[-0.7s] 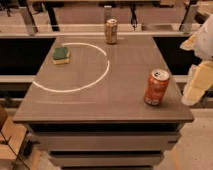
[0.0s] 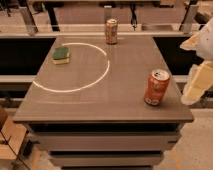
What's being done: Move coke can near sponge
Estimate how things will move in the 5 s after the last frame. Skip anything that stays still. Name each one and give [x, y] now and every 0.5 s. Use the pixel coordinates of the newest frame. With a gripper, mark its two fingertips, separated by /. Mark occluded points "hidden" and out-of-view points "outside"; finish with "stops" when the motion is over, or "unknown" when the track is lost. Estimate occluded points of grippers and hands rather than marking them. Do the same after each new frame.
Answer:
red coke can: [156, 87] [156, 87] [156, 87] [156, 86] [155, 85] [156, 85] [145, 81] [127, 74] [109, 66] [95, 57] [88, 54]
robot gripper: [181, 46]/[183, 101] [170, 53]/[172, 103] [162, 59]/[164, 100] [156, 65]/[156, 96] [149, 71]/[148, 91] [149, 72]/[147, 89] [139, 68]/[136, 84] [122, 62]/[119, 77] [104, 54]/[101, 69] [90, 45]/[87, 59] [83, 42]/[79, 55]

